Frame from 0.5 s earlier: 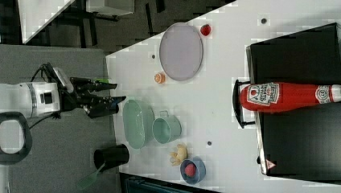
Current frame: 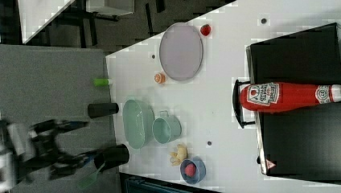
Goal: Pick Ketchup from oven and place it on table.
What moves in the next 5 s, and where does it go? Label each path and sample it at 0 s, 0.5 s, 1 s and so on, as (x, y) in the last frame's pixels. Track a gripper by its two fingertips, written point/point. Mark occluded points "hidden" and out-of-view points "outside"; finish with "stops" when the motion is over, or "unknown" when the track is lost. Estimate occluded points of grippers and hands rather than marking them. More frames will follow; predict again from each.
red plush ketchup bottle: (288, 96) (288, 96) (288, 96) (288, 96) (288, 91) (277, 87) (264, 83) (218, 79) (130, 74) (150, 82) (191, 92)
robot gripper: (88, 124)/(101, 151) (151, 113)/(162, 145) (214, 102)/(222, 139) (255, 93)/(260, 130) (264, 82)/(265, 118) (253, 82)/(255, 113) (239, 83)/(242, 110) (198, 84)/(202, 106) (121, 83)/(130, 101) (142, 90)/(151, 105) (182, 98)/(189, 112)

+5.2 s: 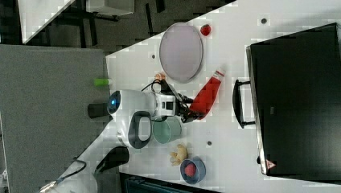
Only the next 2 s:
robot gripper: (198, 102)/(205, 115) (192, 102)/(201, 117) (175, 100)/(186, 117) (125, 90)/(136, 114) (90, 84)/(101, 111)

